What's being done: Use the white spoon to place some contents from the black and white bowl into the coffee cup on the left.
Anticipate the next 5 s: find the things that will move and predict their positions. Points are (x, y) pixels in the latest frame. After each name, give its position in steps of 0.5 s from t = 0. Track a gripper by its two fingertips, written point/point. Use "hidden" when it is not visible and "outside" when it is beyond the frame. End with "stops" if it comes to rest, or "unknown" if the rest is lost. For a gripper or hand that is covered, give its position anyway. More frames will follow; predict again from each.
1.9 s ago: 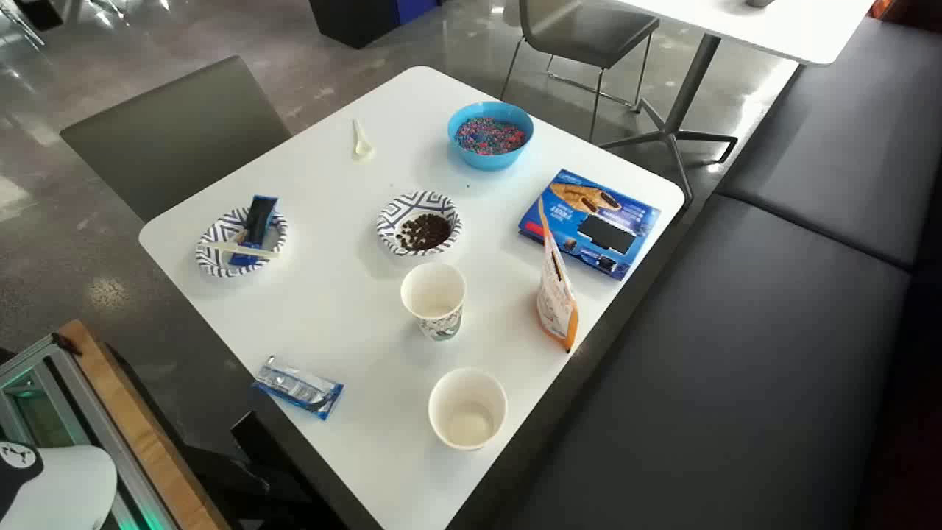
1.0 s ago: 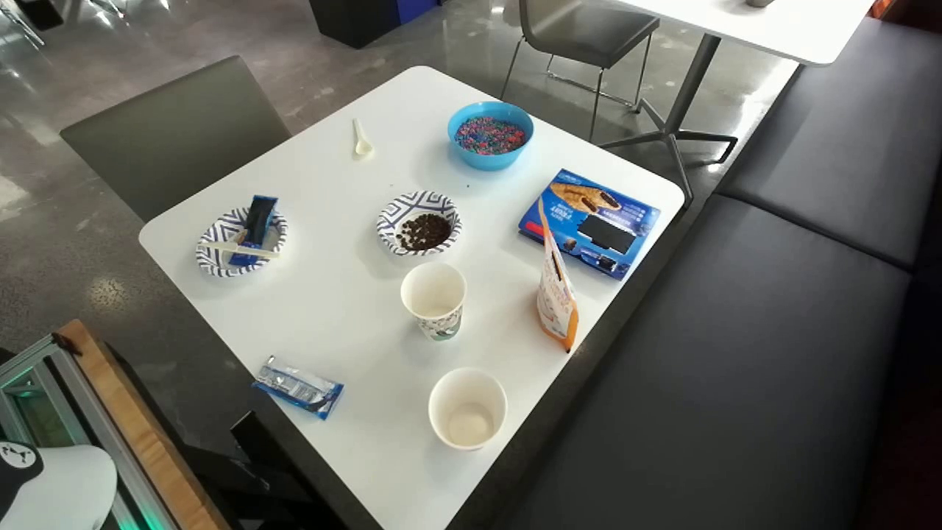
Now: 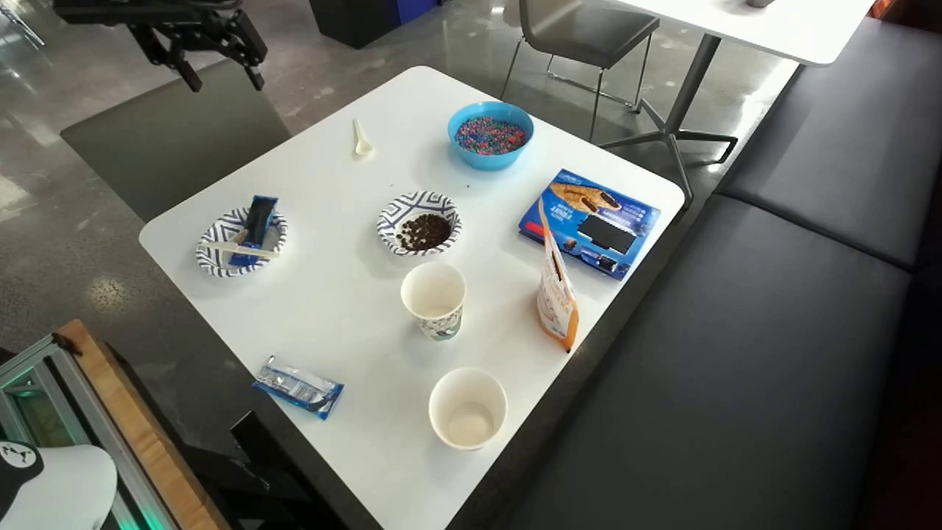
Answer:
gripper: (260, 86)/(203, 88) (319, 94)/(269, 104) (327, 94)/(281, 107) (352, 91)/(311, 109) (353, 98)/(312, 116) (353, 97)/(312, 116) (358, 109)/(319, 126) (373, 117)/(338, 135) (377, 124)/(353, 137) (368, 132)/(363, 135) (364, 136)/(358, 139)

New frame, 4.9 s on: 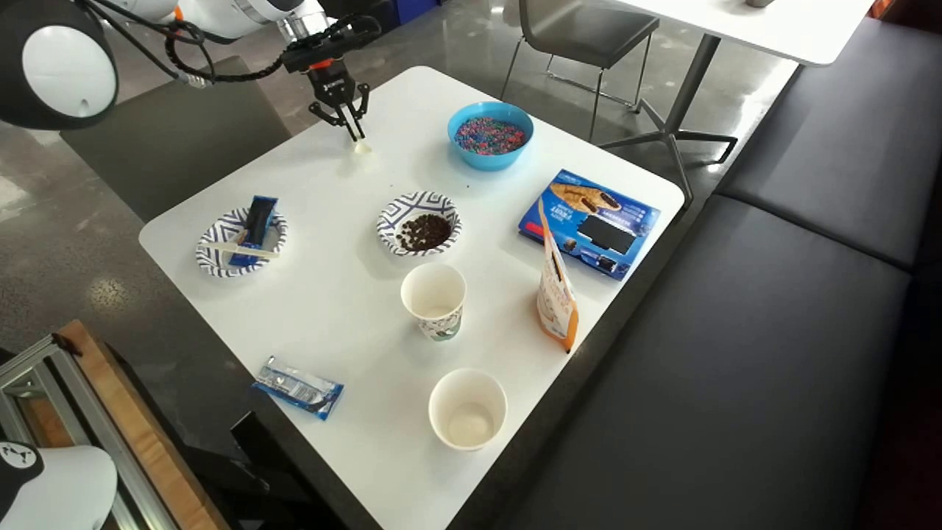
white plastic spoon: (359, 135) (354, 126) (361, 118) (373, 131) (385, 144) (397, 156) (408, 160) (419, 164) (426, 168) (428, 173) (430, 176)
gripper: (364, 136)/(359, 139) (365, 129)/(359, 131) (370, 120)/(364, 122) (390, 121)/(384, 123) (404, 152)/(398, 153) (402, 149)/(396, 151) (410, 145)/(403, 146) (429, 146)/(423, 146) (436, 162)/(430, 162) (435, 167)/(428, 167) (438, 173)/(432, 172)

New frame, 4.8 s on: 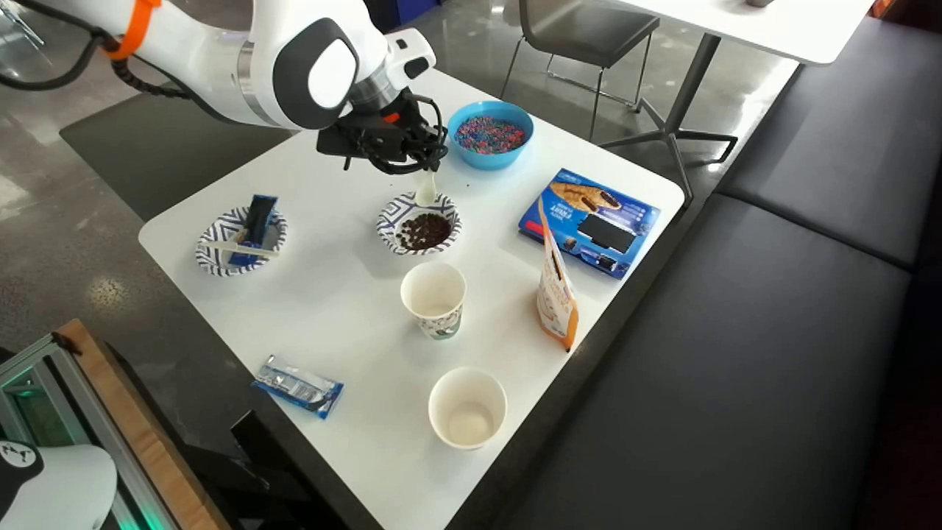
white plastic spoon: (430, 175) (432, 178) (432, 182) (431, 187) (431, 195) (434, 196) (454, 189) (449, 187) (448, 188) (448, 190) (442, 193)
gripper: (436, 168)/(429, 167) (443, 176)/(437, 175) (432, 180)/(427, 178) (433, 184)/(428, 181) (432, 195)/(426, 192) (435, 192)/(430, 189) (456, 185)/(451, 182) (451, 186)/(445, 183) (452, 186)/(446, 183) (450, 187)/(445, 184) (443, 191)/(438, 188)

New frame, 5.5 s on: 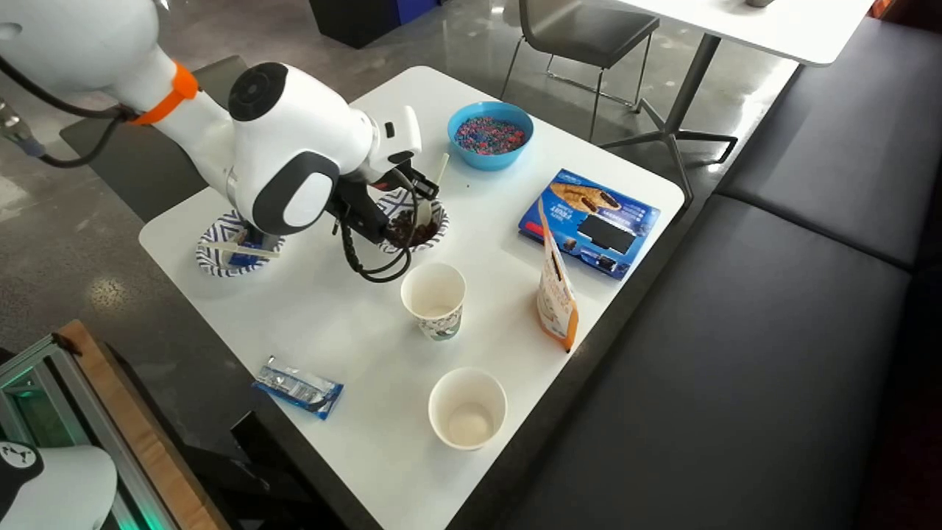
white plastic spoon: (431, 196) (417, 202) (408, 207) (399, 214) (395, 229) (391, 244) (389, 255) (390, 256) (384, 248) (386, 243) (403, 245)
black and white patterned paper bowl: (406, 222) (391, 229) (380, 235) (369, 241) (367, 251) (365, 262) (364, 270) stops
small portion of chocolate chips: (418, 228) (403, 233) (393, 238) (382, 244) (380, 257) (377, 270) (376, 281) (380, 287) (377, 279) (382, 271) (400, 272)
gripper: (433, 193)/(428, 190) (421, 198)/(415, 195) (412, 204)/(406, 201) (400, 213)/(394, 210) (395, 224)/(389, 222) (393, 240)/(386, 237) (394, 256)/(387, 254) (397, 259)/(389, 258) (389, 245)/(382, 245) (393, 234)/(385, 234) (418, 235)/(409, 235)

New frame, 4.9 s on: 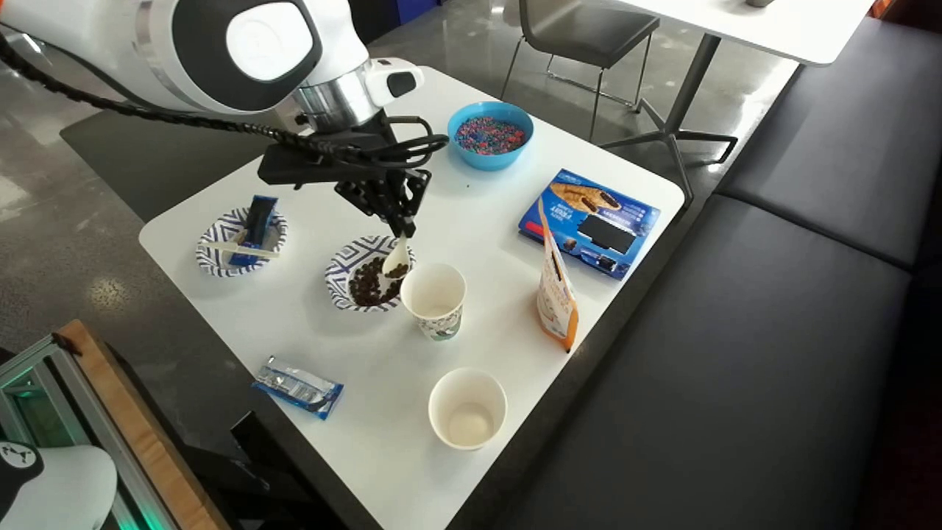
white plastic spoon: (400, 244) (410, 247) (415, 247) (424, 251) (421, 247) hidden hidden hidden hidden hidden hidden
small portion of chocolate chips: (397, 271) (408, 274) (412, 272) (422, 276) (421, 272) hidden hidden hidden hidden hidden hidden
gripper: (412, 234)/(404, 234) (422, 234)/(414, 234) (426, 232)/(417, 232) (436, 237)/(426, 236) (434, 231)/(425, 230) (439, 229)/(429, 227) (431, 236)/(421, 235) (423, 235)/(412, 235) (435, 217)/(425, 216) (445, 217)/(435, 216) (429, 218)/(419, 217)

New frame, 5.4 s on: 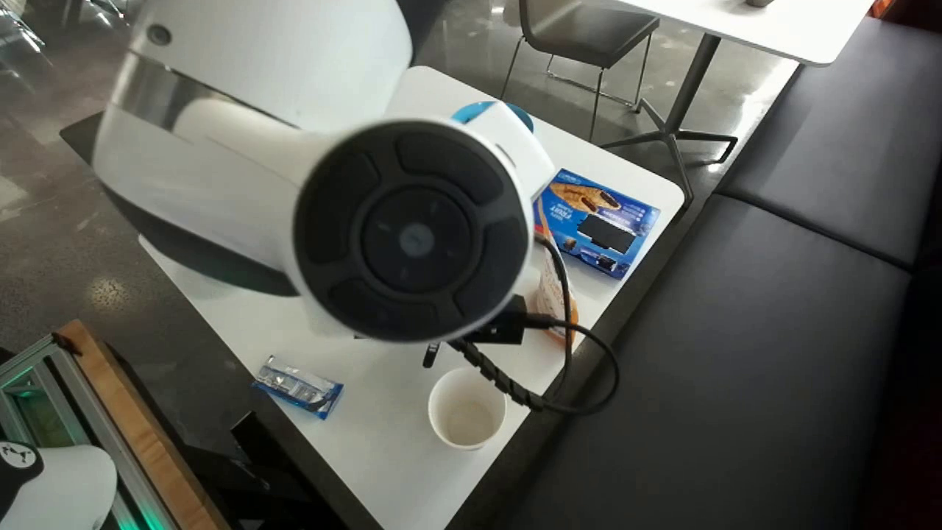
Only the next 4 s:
white plastic spoon: hidden hidden hidden (412, 191) (386, 172) (367, 189) (362, 211) stops
gripper: (444, 214)/(433, 213) (422, 152)/(413, 155) (372, 144)/(366, 150) (406, 179)/(402, 185) (378, 160)/(375, 166) (359, 180)/(355, 186) (355, 201)/(351, 207) (367, 165)/(335, 184) (378, 149)/(312, 164)

